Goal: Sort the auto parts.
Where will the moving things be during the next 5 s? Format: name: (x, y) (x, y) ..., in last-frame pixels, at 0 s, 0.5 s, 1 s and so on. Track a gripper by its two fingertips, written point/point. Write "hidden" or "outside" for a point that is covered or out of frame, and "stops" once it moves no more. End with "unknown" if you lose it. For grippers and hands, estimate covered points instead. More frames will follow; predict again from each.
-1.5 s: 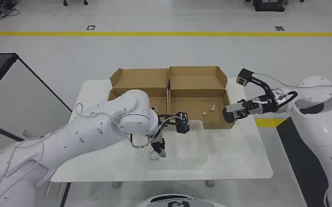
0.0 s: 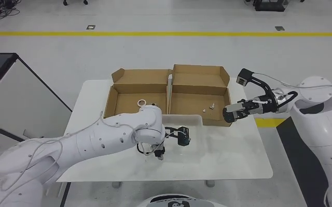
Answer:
white metal ring: (155, 151) (155, 151) (155, 150) (154, 149) (154, 149) (154, 149) (155, 149) (155, 149) (155, 149) (161, 146) (166, 139)
robot's left gripper: (162, 135)/(161, 161) (163, 124)/(161, 152) (156, 126)/(155, 147) (156, 131)/(156, 152) (155, 132)/(155, 150) (156, 135)/(156, 152) (156, 137)/(156, 151) (156, 140)/(157, 151) (156, 143)/(156, 151) (161, 141)/(161, 142) (166, 135)/(166, 136)

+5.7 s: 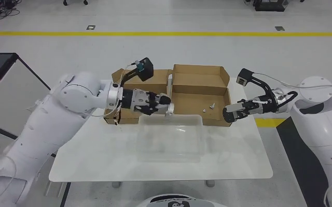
white metal ring: (171, 109) (149, 105) (142, 95) (90, 74) (94, 74) (92, 72) (104, 75) (120, 78) (105, 70) (97, 64) (115, 68)
robot's left gripper: (171, 107)/(171, 107) (157, 99)/(157, 99) (151, 89)/(151, 89) (87, 53)/(86, 54) (122, 70)/(121, 70) (106, 65)/(105, 65) (107, 62)/(107, 62) (143, 82)/(143, 82) (111, 64)/(111, 64) (121, 56)/(121, 56) (145, 48)/(145, 48)

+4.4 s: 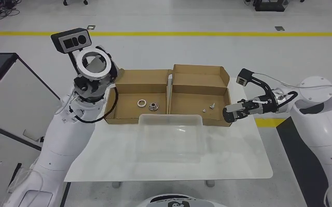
white metal ring: (94, 63) (111, 67) (129, 71) (141, 77) (135, 90) (130, 97) (129, 101) (128, 103) (129, 103) (131, 105) (132, 106)
robot's left gripper: (108, 57)/(108, 57) (144, 54)/(144, 54) (147, 65)/(147, 65) (139, 73)/(139, 73) (132, 89)/(133, 89) (129, 95)/(129, 95) (127, 98)/(127, 99) (128, 99)/(128, 99) (129, 101)/(129, 101) (125, 89)/(134, 107) (136, 71)/(146, 91)

